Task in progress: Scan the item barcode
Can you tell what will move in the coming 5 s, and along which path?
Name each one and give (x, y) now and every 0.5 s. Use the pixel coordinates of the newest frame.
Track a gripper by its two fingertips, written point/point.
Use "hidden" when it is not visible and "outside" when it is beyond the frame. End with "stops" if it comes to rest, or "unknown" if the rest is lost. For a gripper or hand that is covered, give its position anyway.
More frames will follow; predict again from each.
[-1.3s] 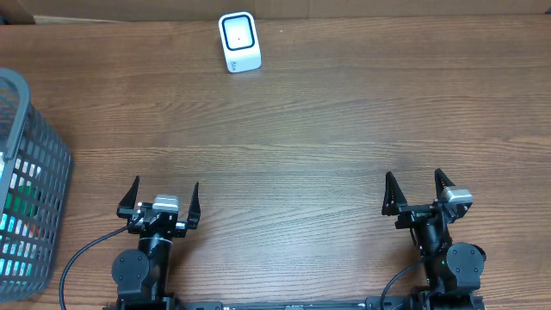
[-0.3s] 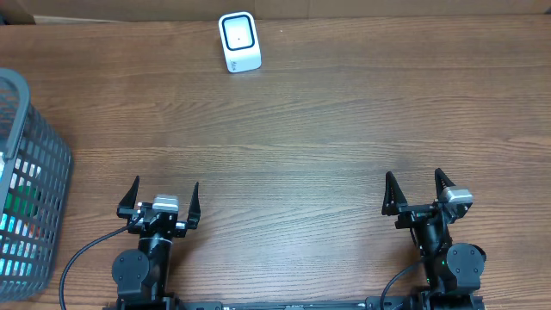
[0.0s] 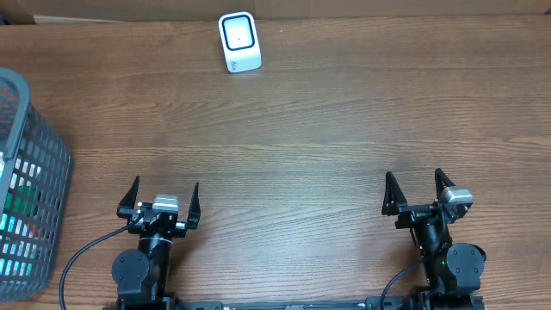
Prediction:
robot's left gripper: (140, 178)/(188, 183) (140, 178)/(188, 183) (140, 178)/(188, 183) (140, 178)/(188, 183) (140, 178)/(188, 183) (141, 180)/(189, 184) (129, 170)/(181, 173) (120, 127)/(174, 126) (114, 100)/(165, 93) outside outside

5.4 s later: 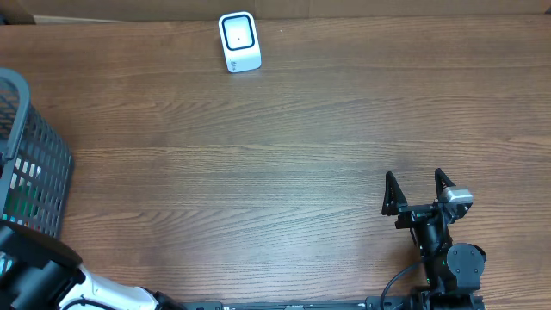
green-lidded jar: (21, 202) (21, 202) (21, 202) (21, 202) hidden hidden (83, 61) (204, 111) (244, 154) (234, 164) (234, 164)
robot's left gripper: outside/(9, 173) outside/(25, 177) (16, 220)/(39, 187) (19, 214)/(33, 194) outside outside (69, 60)/(91, 48) (195, 110)/(217, 109) (233, 150)/(254, 152) (221, 166)/(246, 167) (213, 169)/(253, 169)

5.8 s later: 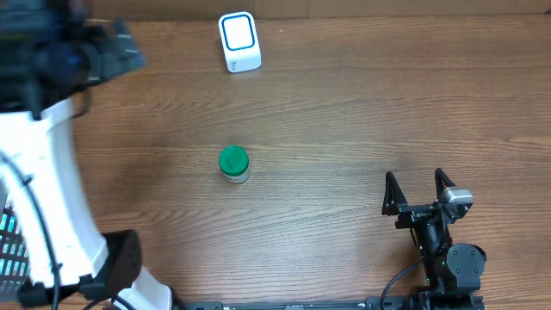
orange and white packet: hidden (28, 230) (28, 230) (31, 231) (34, 232) (34, 232) (80, 168) (136, 89) (194, 122) (251, 155) (289, 168)
small teal tissue pack: (9, 225) (9, 225) (9, 225) hidden hidden (24, 229) hidden hidden hidden hidden (24, 229)
robot's left gripper: (58, 80)/(112, 50) outside outside outside/(23, 193) (31, 242)/(49, 215) (40, 229)/(40, 229) outside (141, 80)/(141, 80) (270, 128)/(271, 128) (288, 159)/(288, 159) (277, 160)/(300, 159)

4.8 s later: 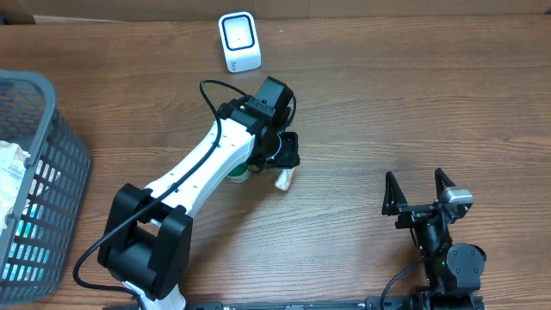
small teal tissue pack: (24, 229) (24, 229) (24, 229) hidden hidden hidden (19, 208) stops
gray plastic basket: (43, 187) (43, 187) (43, 187) (43, 187) (37, 180) (33, 175) stops
robot's left gripper: (282, 161)/(294, 160) (264, 140)/(287, 139) (150, 106)/(181, 99) (73, 114)/(108, 102) (48, 101)/(89, 90) (19, 90)/(65, 74) outside outside outside/(17, 193) (3, 227)/(33, 199) outside/(23, 195)

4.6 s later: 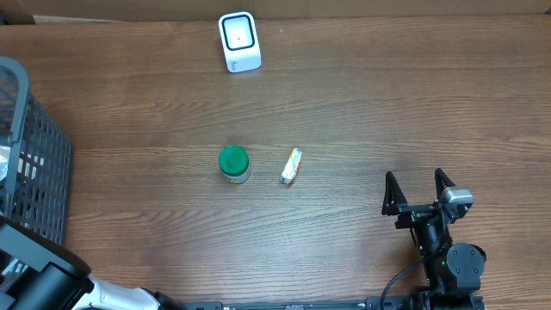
small teal tissue pack: (19, 208) (19, 208) (19, 208) (18, 195) (5, 125) (99, 70) (218, 121) hidden hidden hidden (214, 126)
robot's left gripper: (1, 225)/(30, 198) outside/(25, 196) (16, 216)/(27, 208) (24, 208)/(25, 208) outside (82, 58)/(82, 58) (240, 84)/(240, 84) (283, 114)/(283, 114) (264, 100)/(264, 100) (43, 83)/(75, 63) outside

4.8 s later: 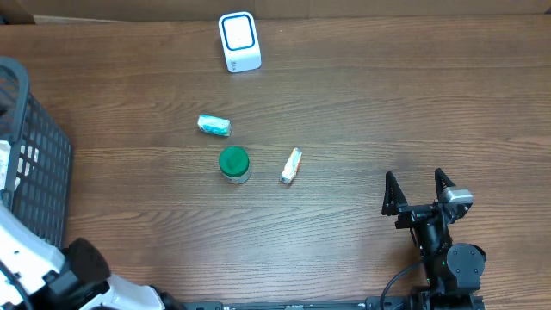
light blue wipes pack: hidden hidden hidden hidden hidden hidden (2, 209) (23, 182) (44, 159) stops
robot's left gripper: outside outside (11, 265)/(31, 226) (6, 264)/(27, 228) (3, 263)/(20, 235) (10, 250)/(10, 250) (3, 235)/(3, 235) outside outside outside outside/(9, 141)

